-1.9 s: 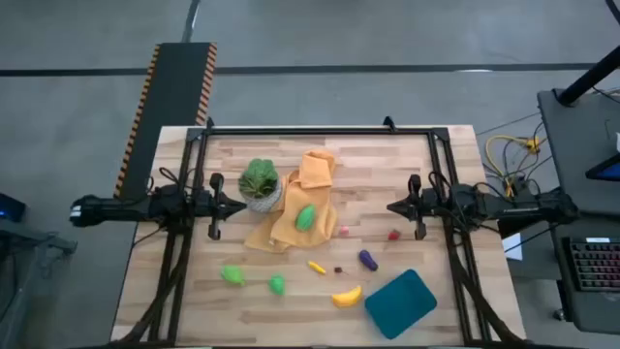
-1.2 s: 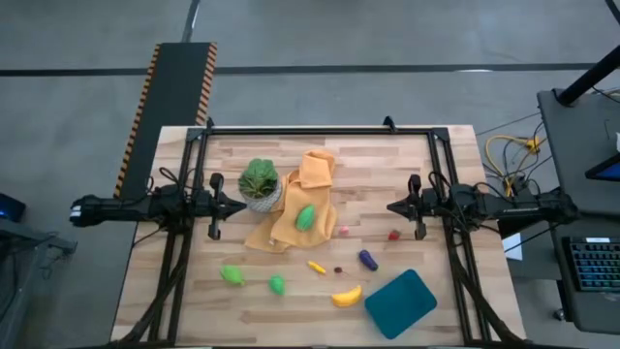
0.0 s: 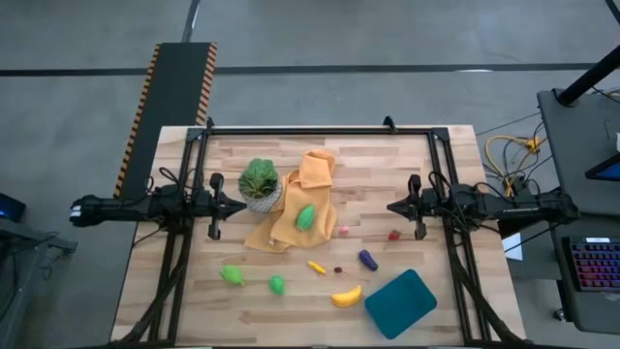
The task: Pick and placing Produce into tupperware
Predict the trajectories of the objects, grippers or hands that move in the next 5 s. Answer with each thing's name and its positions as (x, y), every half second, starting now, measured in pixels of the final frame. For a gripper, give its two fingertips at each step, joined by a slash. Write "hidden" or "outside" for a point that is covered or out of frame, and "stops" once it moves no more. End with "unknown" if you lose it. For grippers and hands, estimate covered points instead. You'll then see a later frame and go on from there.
robot's left gripper: (248, 208)/(248, 208) (248, 208)/(248, 208) (248, 208)/(248, 208) (248, 208)/(248, 208) (248, 208)/(248, 208) (248, 208)/(248, 208) (248, 208)/(248, 208) (248, 208)/(248, 208) (247, 207)/(247, 207) (245, 195)/(245, 195) (247, 184)/(248, 193)
robot's right gripper: (386, 207)/(386, 207) (386, 207)/(386, 207) (386, 207)/(386, 207) (386, 207)/(386, 207) (386, 207)/(386, 207) (386, 207)/(386, 207) (386, 207)/(386, 207) (386, 207)/(386, 207) (386, 207)/(386, 207) (389, 201)/(389, 200) (393, 203)/(392, 190)

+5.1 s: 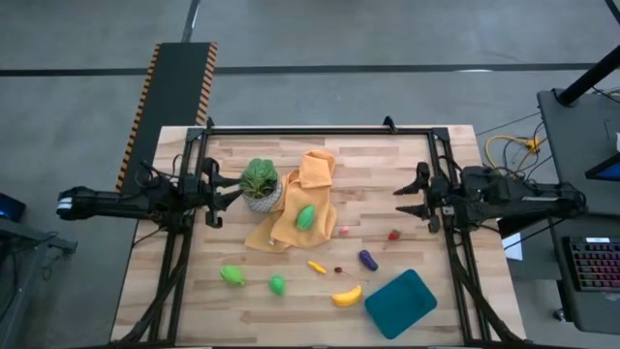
robot's right gripper: (394, 209)/(392, 196) (390, 225)/(387, 213) (384, 235)/(382, 224) (377, 215)/(375, 202) (398, 213)/(397, 201) (407, 213)/(402, 199) (385, 215)/(385, 203) (383, 215)/(383, 203) (386, 210)/(386, 198) (404, 238)/(404, 228) (408, 234)/(409, 224)

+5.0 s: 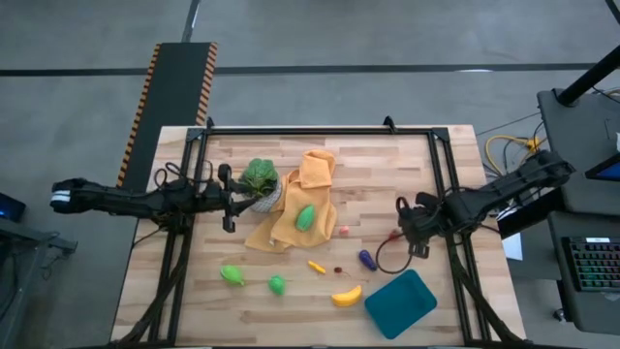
red strawberry: (394, 235) hidden hidden hidden hidden hidden (383, 246) (402, 270) (406, 280) hidden hidden
robot's right gripper: (408, 234)/(409, 224) (403, 232)/(404, 223) (401, 234)/(401, 225) (400, 233)/(400, 228) (401, 232)/(401, 232) (391, 233)/(391, 233) (394, 245)/(394, 245) (415, 274)/(415, 274) (417, 282)/(417, 282) (417, 286)/(417, 286) (413, 285)/(413, 285)

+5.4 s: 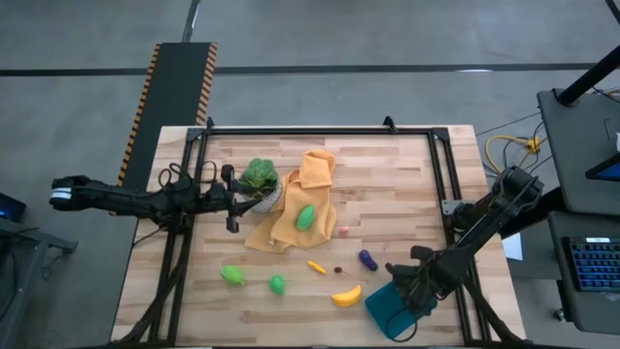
robot's right gripper: (412, 285)/(412, 284) (411, 286)/(411, 284) (412, 287)/(412, 282) (385, 263)/(385, 258) (379, 275)/(381, 256) (368, 268)/(374, 246) (367, 262)/(380, 246) (366, 262)/(378, 247) (361, 265)/(372, 249) stops

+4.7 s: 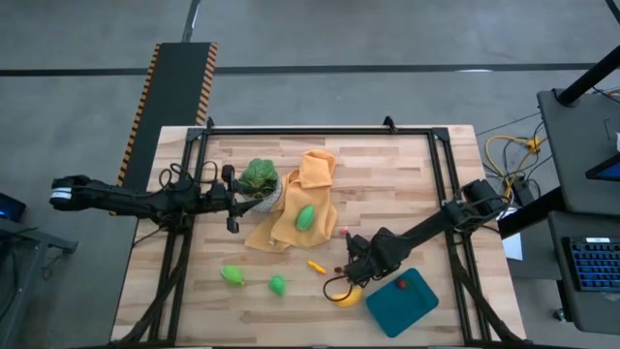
purple eggplant: hidden hidden hidden hidden hidden hidden (374, 251) (385, 262) (399, 277) (406, 286) hidden
robot's right gripper: (361, 265)/(372, 249) (364, 261)/(371, 252) (365, 260)/(369, 253) (365, 260)/(369, 254) (362, 255)/(366, 249) (358, 253)/(361, 247) (368, 252)/(369, 245) (390, 274)/(389, 265) (406, 287)/(407, 279) (407, 291)/(410, 285) (412, 294)/(416, 288)

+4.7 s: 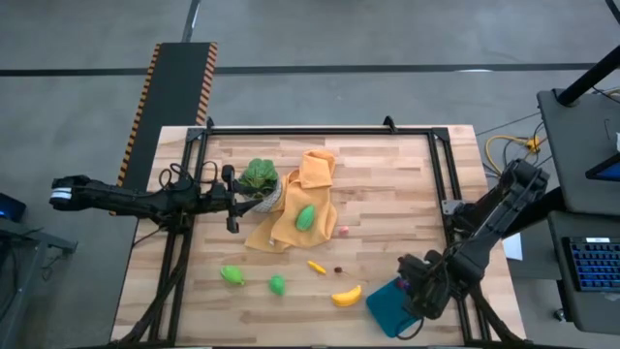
purple eggplant: (406, 287) hidden hidden hidden hidden hidden hidden hidden (412, 306) stops
robot's right gripper: (409, 293)/(412, 287) (412, 295)/(415, 289) (414, 299)/(417, 293) (415, 296)/(418, 291) (414, 297)/(419, 290) (414, 298)/(419, 289) (413, 298)/(419, 289) (393, 287)/(397, 276) (368, 249)/(372, 237) (351, 241)/(351, 224) (346, 238)/(344, 222)

